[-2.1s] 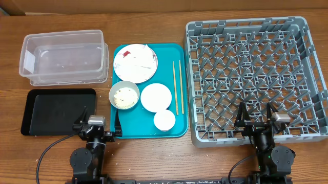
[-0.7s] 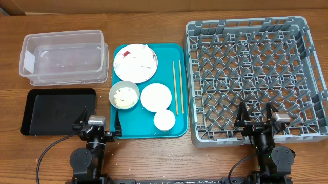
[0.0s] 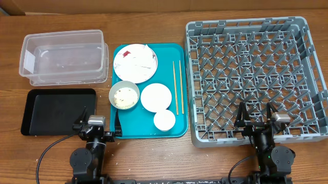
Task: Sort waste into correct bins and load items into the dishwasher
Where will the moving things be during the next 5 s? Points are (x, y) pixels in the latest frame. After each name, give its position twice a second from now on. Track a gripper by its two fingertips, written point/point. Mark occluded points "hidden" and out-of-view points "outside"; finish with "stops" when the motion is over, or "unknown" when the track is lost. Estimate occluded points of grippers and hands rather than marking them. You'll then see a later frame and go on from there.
crumpled white napkin: (136, 62) (136, 62) (136, 62) (136, 62) (136, 62) (136, 62) (136, 62) (136, 63) (137, 67) (135, 54) (110, 43)
small red wrapper: (127, 54) (127, 54) (127, 54) (127, 54) (127, 54) (127, 54) (127, 54) hidden hidden (144, 52) (121, 38)
robot's left gripper: (88, 108)/(116, 110) (88, 108)/(116, 110) (77, 101)/(109, 102) (72, 91)/(106, 93) (77, 48)/(109, 53) (106, 32)/(131, 38) (129, 51)/(152, 47) (124, 63)/(144, 52) (132, 67)/(142, 62) (141, 55)/(141, 55) (94, 29)/(95, 29)
robot's right gripper: (241, 102)/(268, 103) (241, 102)/(268, 103) (248, 97)/(277, 95) (261, 95)/(295, 91) (256, 73)/(289, 72) (247, 57)/(276, 59) (238, 67)/(265, 69) (236, 73)/(263, 75) (235, 74)/(261, 77) stops

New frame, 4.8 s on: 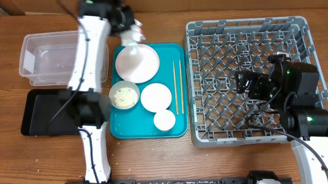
crumpled white napkin: (132, 37) (86, 49) (80, 54) (81, 57) stops
small red wrapper: (141, 35) (98, 41) (95, 45) hidden hidden hidden (98, 48) hidden (98, 48) stops
grey bowl: (124, 95) (124, 95) (124, 95) (124, 95) (124, 95) (124, 95) (121, 92) (111, 84) (88, 87) (72, 91) (65, 90)
white rice: (125, 98) (125, 98) (125, 98) (125, 98) (125, 98) (125, 97) (122, 94) (111, 86) (87, 89) (72, 99) (70, 109)
robot's left gripper: (127, 26)/(127, 26) (74, 41)/(78, 37) (74, 53)/(89, 40) (91, 55)/(112, 48) (132, 82)/(144, 79) (134, 90)/(141, 88) (138, 92)/(138, 92) (133, 78)/(133, 78) (93, 77)/(93, 77) (79, 85)/(79, 85) (62, 89)/(62, 89)

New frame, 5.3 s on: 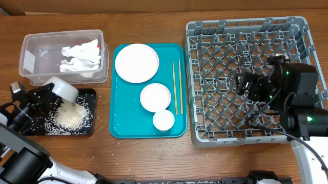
grey bowl: (61, 89) (62, 88) (64, 88) (94, 87) (119, 94) (123, 99) stops
white cup: (163, 120) (163, 120) (163, 120) (163, 120) (163, 120) (163, 120) (163, 120) (164, 114) (167, 83) (169, 62) (168, 59)
robot's left gripper: (54, 85)/(54, 85) (52, 83)/(52, 83) (59, 85)/(59, 85) (97, 71)/(97, 71) (137, 97)/(137, 97) (129, 94)/(141, 96) (154, 103)/(164, 108) (158, 113)/(158, 113) (166, 80)/(166, 80) (159, 62)/(159, 62) (162, 61)/(162, 61)
robot's right gripper: (235, 77)/(260, 80) (235, 77)/(260, 81) (235, 78)/(260, 81) (235, 78)/(260, 81) (235, 78)/(260, 81) (235, 78)/(260, 82) (235, 78)/(260, 82) (231, 79)/(255, 83) (208, 69)/(224, 66) (174, 63)/(182, 52) (168, 60)/(172, 52)

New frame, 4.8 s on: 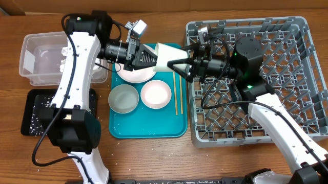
white cup: (170, 58) (166, 61) (197, 61) (209, 107) (210, 117) stops
pale pink bowl: (156, 95) (156, 95) (156, 95) (156, 95) (156, 95) (156, 95) (156, 95) (156, 95) (156, 95) (152, 89) (142, 64)
robot's left gripper: (162, 61)/(162, 61) (161, 63)/(164, 60) (132, 51)/(137, 47) (123, 56)/(135, 53) (124, 59)/(138, 57) (124, 59)/(137, 58) (152, 74)/(165, 76) (164, 96)/(176, 99) (167, 98)/(173, 100) (167, 97)/(167, 97) (160, 63)/(160, 63)
robot's right gripper: (167, 60)/(172, 50) (167, 62)/(171, 54) (197, 60)/(205, 63) (208, 107)/(225, 110) (207, 118)/(224, 121) (195, 92)/(219, 96) (220, 77)/(245, 85) (231, 74)/(257, 83) stops

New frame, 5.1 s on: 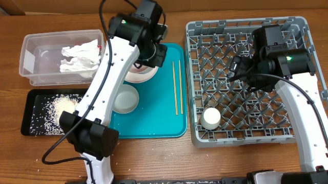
pale pink bowl: (140, 59) (167, 56) (209, 34) (220, 51) (212, 57) (211, 59) (217, 64) (213, 68) (209, 60) (208, 53) (201, 67)
robot's left gripper: (157, 62)/(157, 62) (185, 60)/(185, 60) (221, 32)/(221, 32) (225, 54)/(225, 54) (216, 53)/(216, 53) (216, 53)/(216, 53) (222, 58)/(222, 57) (219, 61)/(221, 58) (206, 51)/(210, 39) (205, 45)/(208, 32) (199, 36)/(201, 22)
robot's right gripper: (231, 74)/(256, 82) (229, 72)/(254, 81) (262, 56)/(286, 70) (265, 60)/(289, 75) stops

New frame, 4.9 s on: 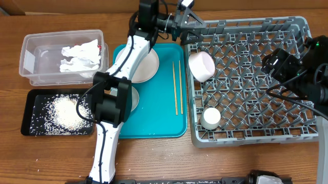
grey bowl: (124, 99) (124, 99) (124, 99) (124, 99) (124, 99) hidden hidden hidden (228, 10) (219, 21) (211, 27)
robot's left gripper: (202, 38)/(204, 25) (161, 4)/outside outside outside outside (62, 25)/(91, 20) (65, 27)/(93, 22) stops
robot's right gripper: (263, 61)/(288, 76) (235, 49)/(258, 58) (147, 69)/(167, 68) (132, 91)/(151, 90) (132, 99)/(146, 97) (139, 99)/(143, 99) (145, 96)/(145, 96) (217, 22)/(217, 22) (237, 9)/(237, 9) (228, 18)/(228, 18) (219, 22)/(219, 22)

